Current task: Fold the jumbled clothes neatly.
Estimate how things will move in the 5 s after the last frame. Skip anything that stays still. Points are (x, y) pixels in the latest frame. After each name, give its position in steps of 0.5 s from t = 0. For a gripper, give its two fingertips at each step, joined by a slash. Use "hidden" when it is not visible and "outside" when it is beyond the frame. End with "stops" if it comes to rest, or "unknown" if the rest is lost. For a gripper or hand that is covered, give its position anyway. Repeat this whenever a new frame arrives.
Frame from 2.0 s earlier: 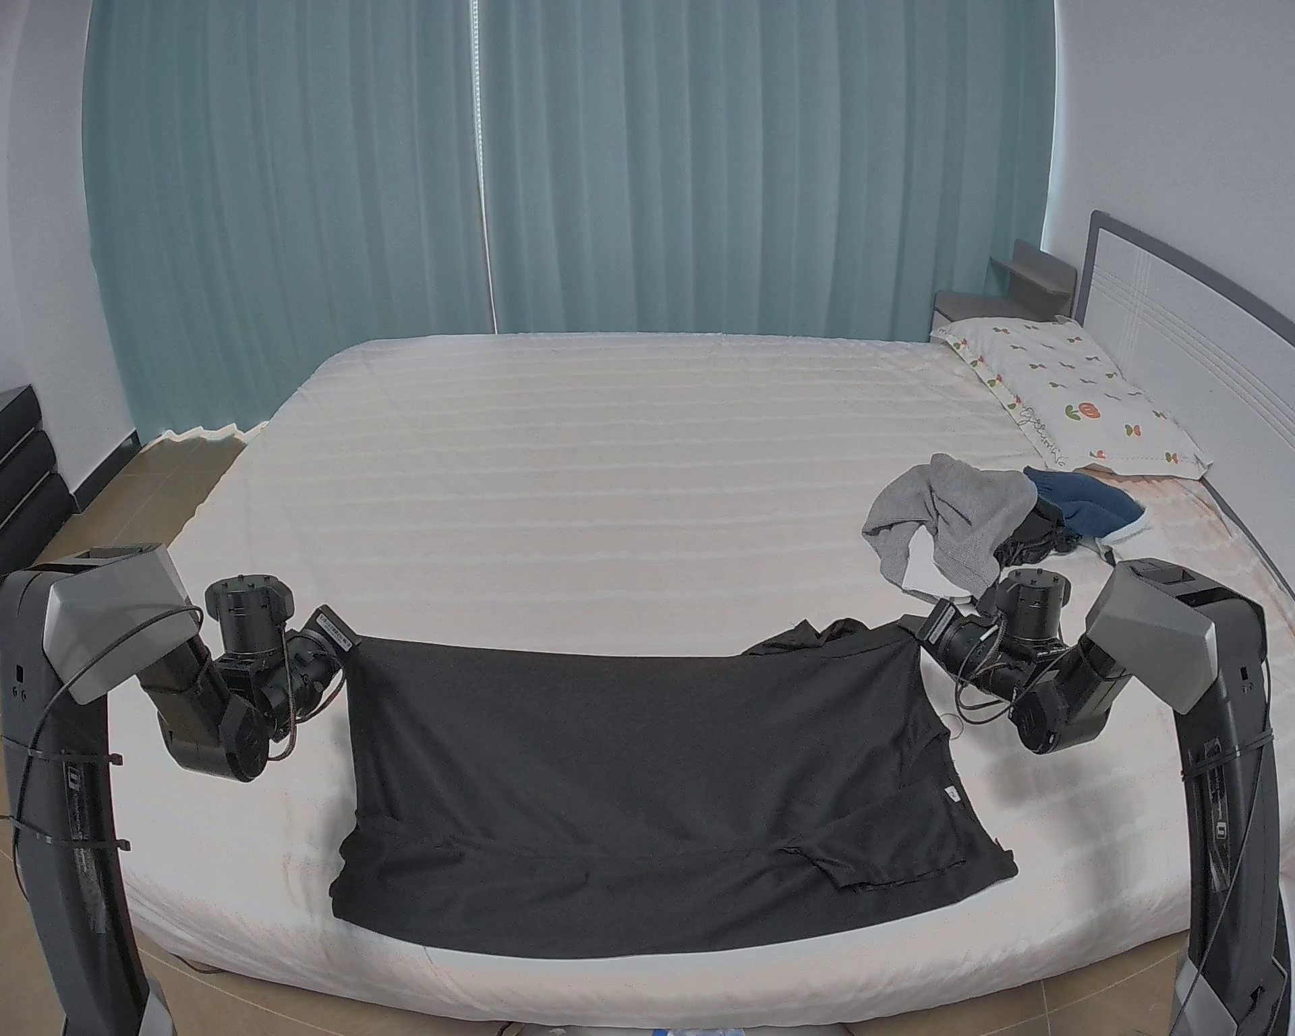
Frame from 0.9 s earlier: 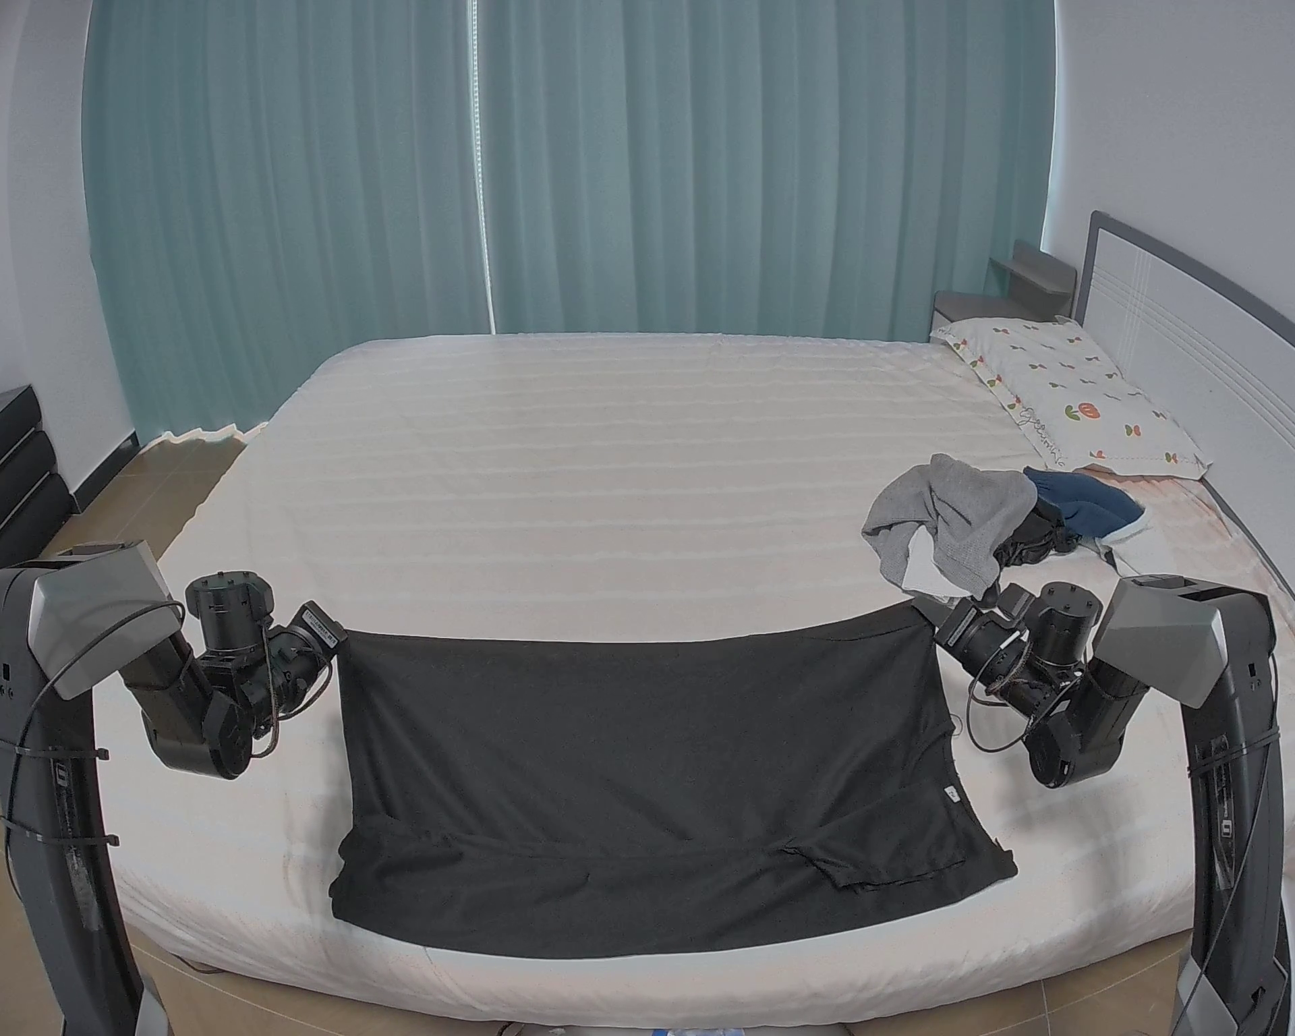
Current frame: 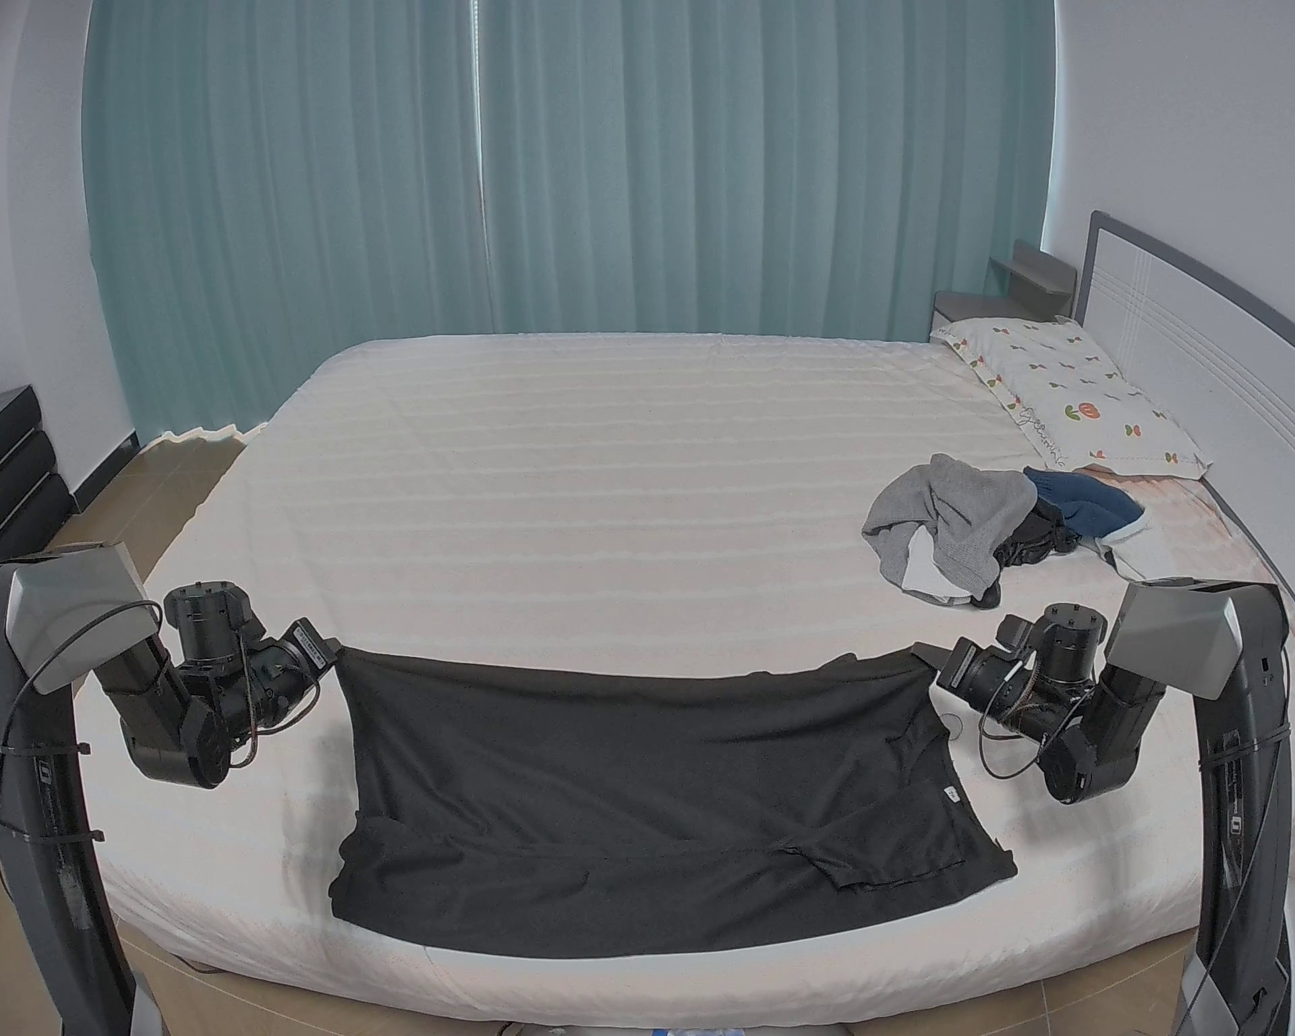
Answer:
black T-shirt: (656, 799) (664, 822) (659, 807) (656, 795) (656, 791) (656, 788) (656, 792) (658, 808) (668, 837) stops
robot's left gripper: (334, 648)/(337, 645) (338, 687)/(341, 686) (327, 668)/(330, 666) (334, 649)/(336, 646) (336, 653)/(338, 650) (338, 654)/(340, 651) (334, 649)/(335, 646) (326, 670)/(328, 666) (324, 756)/(327, 754) (328, 812)/(332, 811) (301, 836)/(360, 814)
robot's right gripper: (922, 638)/(924, 639) (930, 668)/(932, 668) (938, 636)/(941, 637) (917, 622)/(920, 623) (912, 621)/(915, 622) (925, 610)/(928, 612) (919, 601)/(922, 603) (935, 647)/(937, 649) (956, 735)/(959, 735) (954, 791)/(958, 791) (940, 767)/(990, 770)

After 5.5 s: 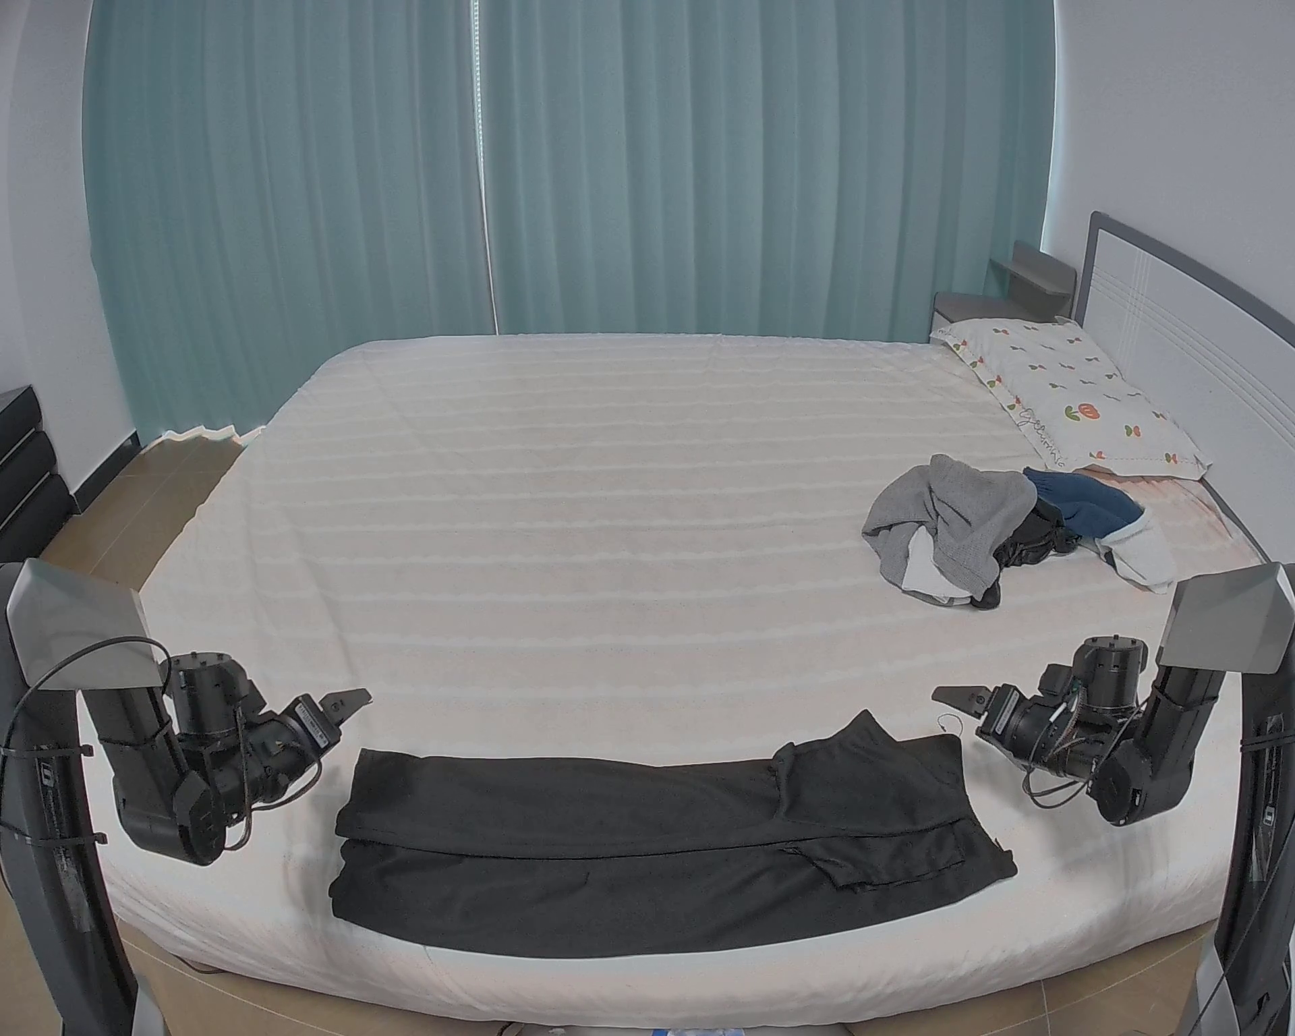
robot's left gripper: (316, 745)/(367, 699) (358, 752)/(410, 701) (368, 753)/(392, 732) (346, 746)/(349, 744) (344, 748)/(347, 745) (346, 754)/(349, 751) (336, 780)/(375, 743) (337, 775)/(384, 715) stops
robot's right gripper: (939, 685)/(980, 723) (922, 685)/(962, 729) (920, 690)/(961, 732) (928, 698)/(972, 742) (918, 702)/(962, 745) (944, 701)/(947, 703) (942, 676)/(974, 705) (896, 704)/(945, 733) (879, 744)/(929, 767) (917, 765)/(920, 766) (940, 789)/(943, 790)

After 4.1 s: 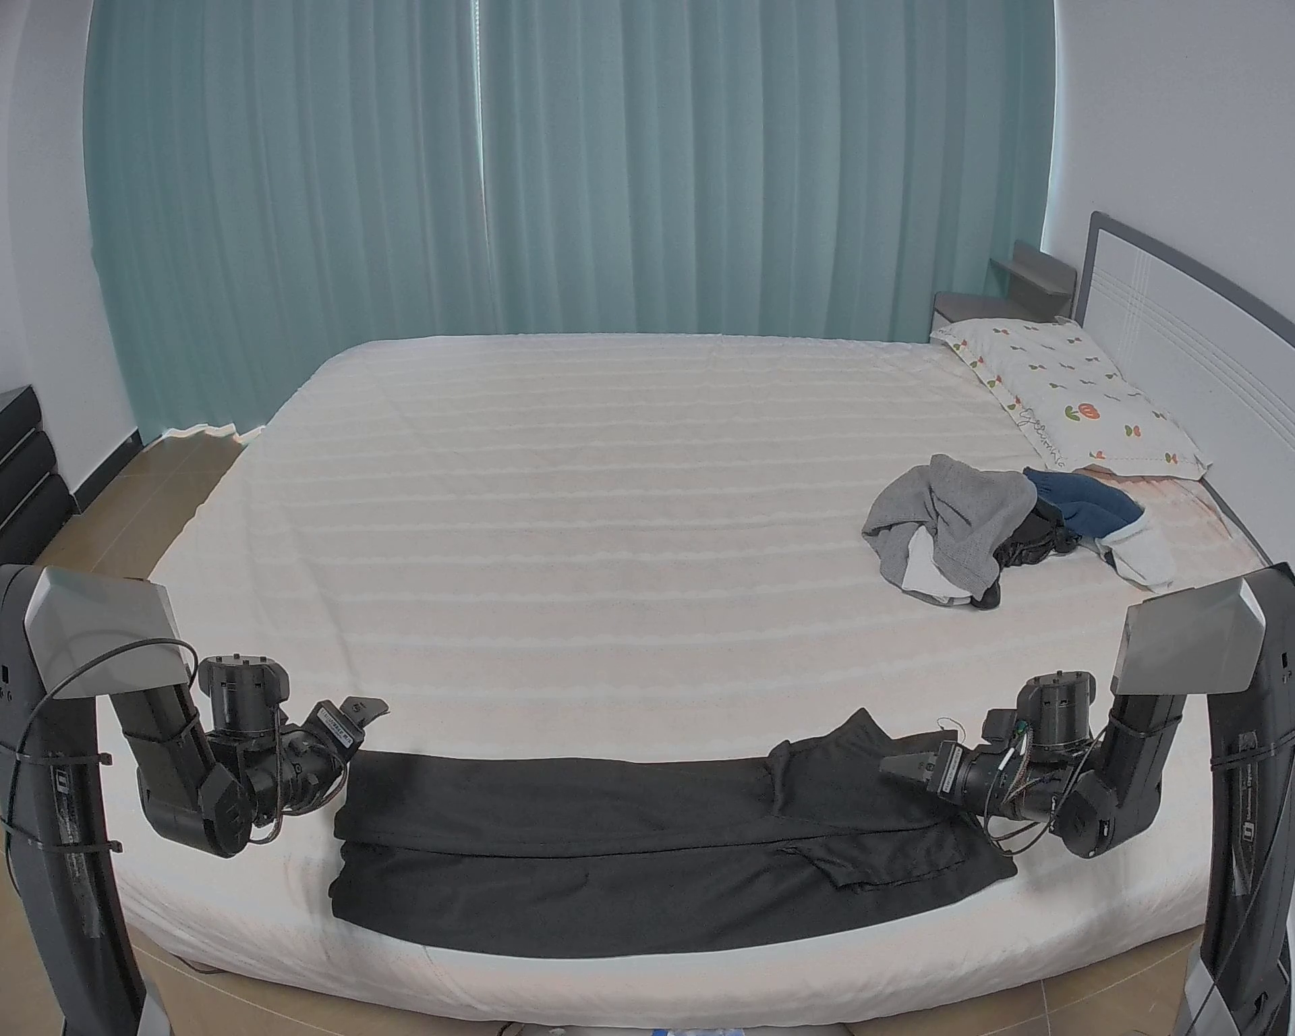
robot's left gripper: (337, 770)/(382, 709) (338, 770)/(383, 709) (338, 770)/(383, 709) (327, 773)/(375, 708) (328, 832)/(376, 764) (336, 837)/(389, 776) (336, 836)/(393, 783) (350, 823)/(370, 806) (351, 787)/(354, 783) stops
robot's right gripper: (886, 754)/(923, 771) (925, 770)/(928, 771) (939, 791)/(945, 793) (931, 725)/(979, 760) (902, 721)/(943, 786) (892, 748)/(935, 809) (890, 741)/(932, 802) (892, 749)/(936, 809) (875, 767)/(930, 822) (876, 784)/(933, 840) (884, 782)/(938, 838)

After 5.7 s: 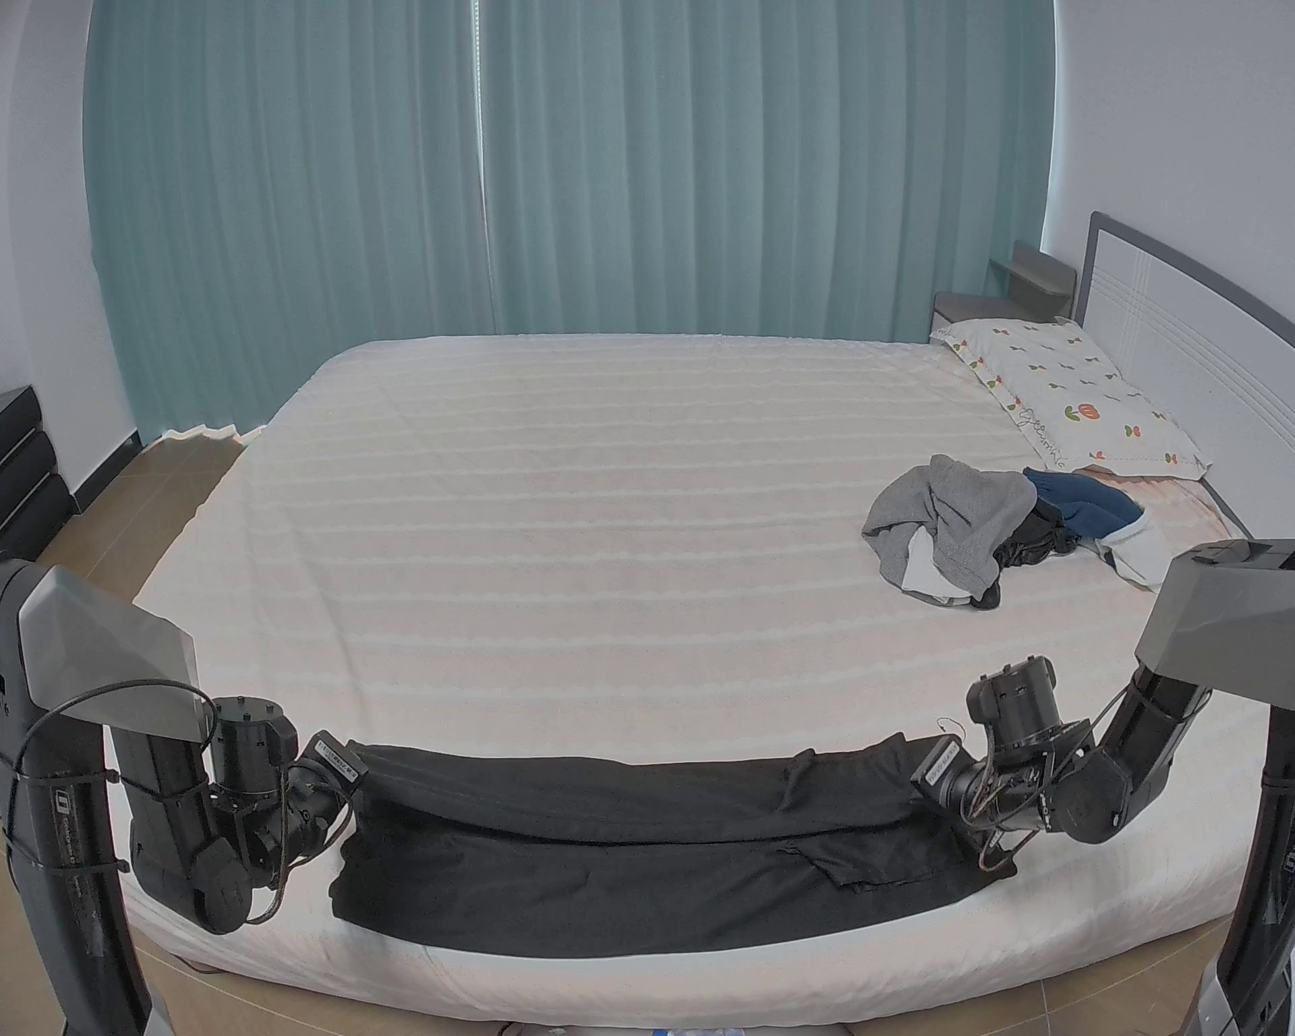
robot's left gripper: (350, 765)/(353, 761) (333, 688)/(335, 683) (334, 743)/(336, 738) (343, 820)/(347, 816) (333, 856)/(369, 823) (316, 801)/(370, 746) (343, 766)/(400, 717) (354, 776)/(373, 758) (350, 773)/(353, 770) (325, 797)/(376, 742) (324, 796)/(375, 740)
robot's right gripper: (918, 789)/(921, 792) (905, 627)/(907, 631) (915, 710)/(918, 714) (915, 774)/(919, 776) (895, 773)/(937, 800) (917, 690)/(973, 745) (912, 668)/(953, 732) (919, 688)/(958, 750) (921, 684)/(962, 743) (900, 706)/(955, 744) (875, 724)/(933, 750)

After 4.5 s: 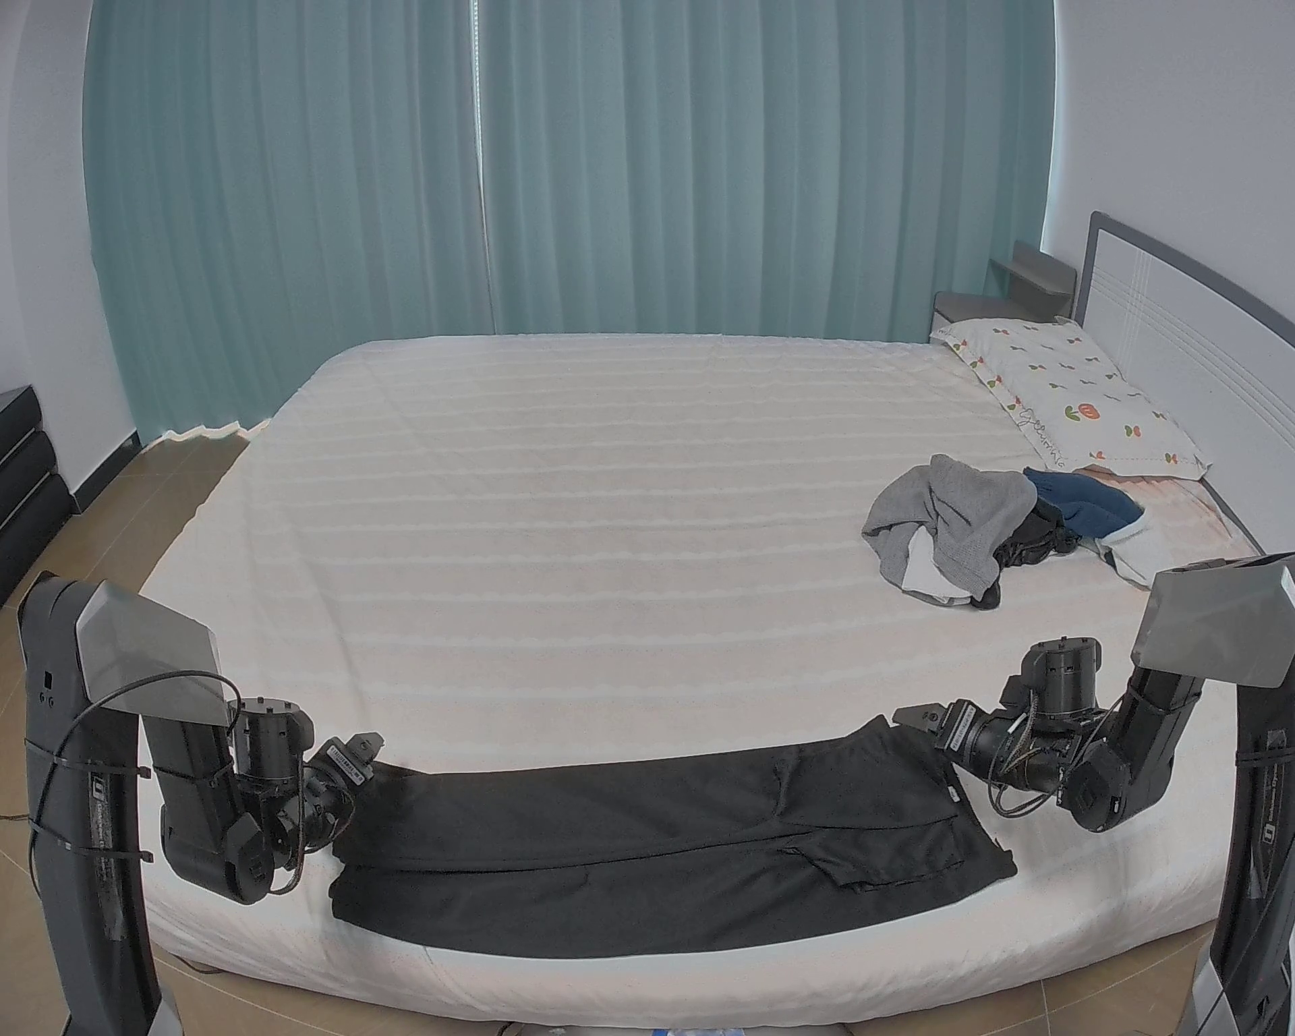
robot's left gripper: (325, 797)/(376, 742) (324, 796)/(375, 740) (324, 796)/(375, 741) (322, 798)/(374, 743) (325, 820)/(386, 778) (330, 839)/(395, 803) (339, 851)/(409, 823) (341, 846)/(410, 817) (352, 849)/(421, 824) (375, 834)/(380, 832) (345, 807)/(350, 804)
robot's right gripper: (900, 706)/(955, 744) (875, 724)/(933, 750) (926, 766)/(929, 767) (928, 773)/(946, 779) (935, 721)/(978, 772) stops

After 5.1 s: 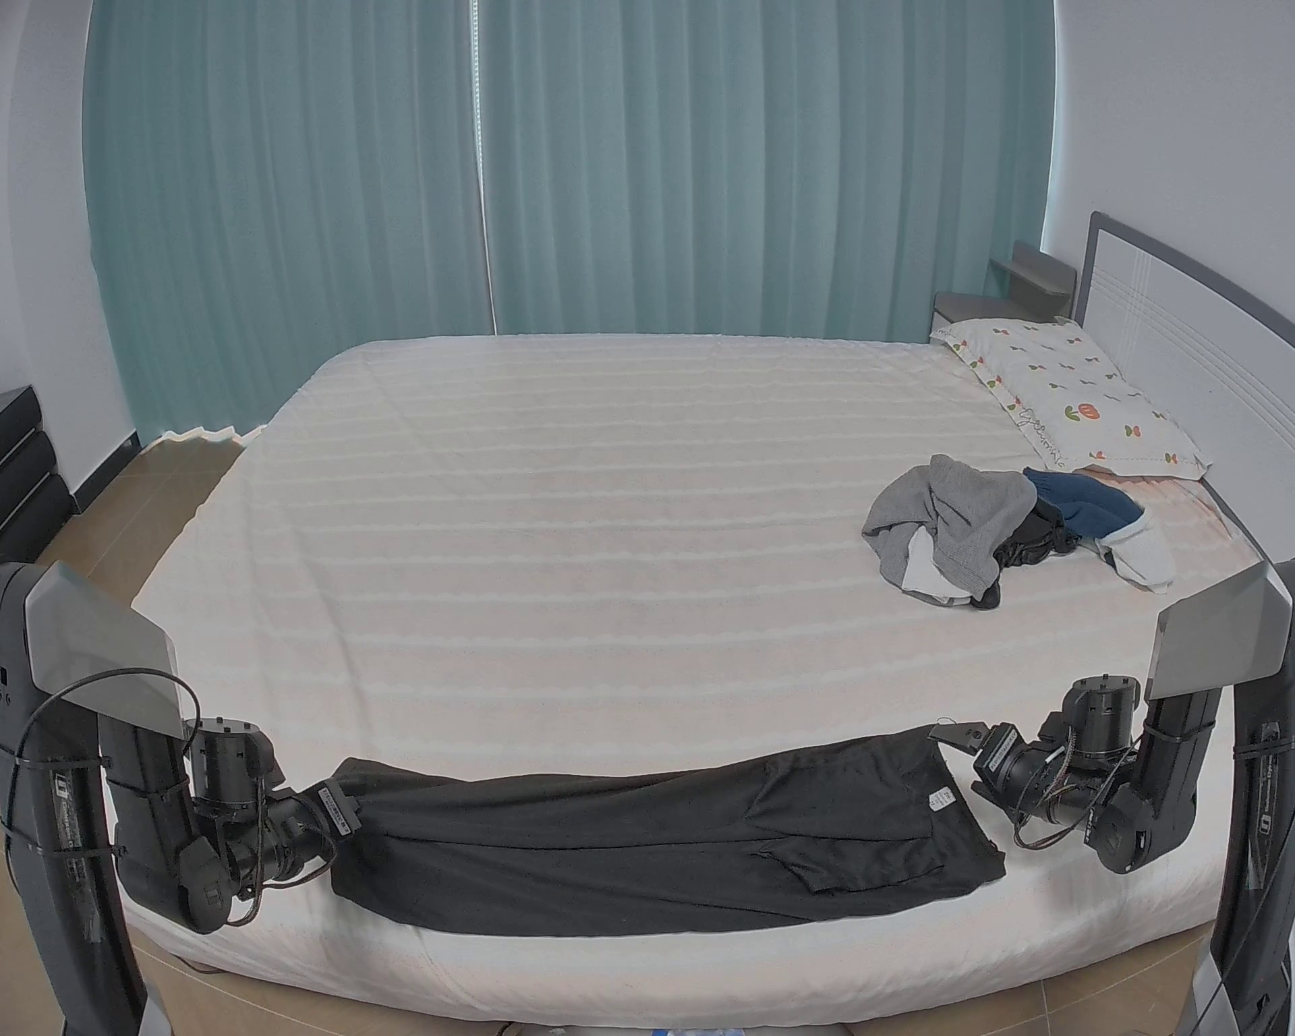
black T-shirt: (662, 842) (664, 836) (666, 815) (654, 812) (623, 813) (585, 813) (569, 816) (565, 821) (562, 826) (609, 828) (664, 830)
robot's left gripper: (346, 807)/(351, 804) (363, 810)/(368, 807) (379, 796)/(384, 792) (414, 770)/(419, 767) (489, 758)/(496, 754) (632, 740)/(639, 736) (635, 790)/(697, 755) (571, 803)/(661, 748) (460, 799)/(518, 721) (395, 807)/(433, 725) (395, 811)/(433, 730)

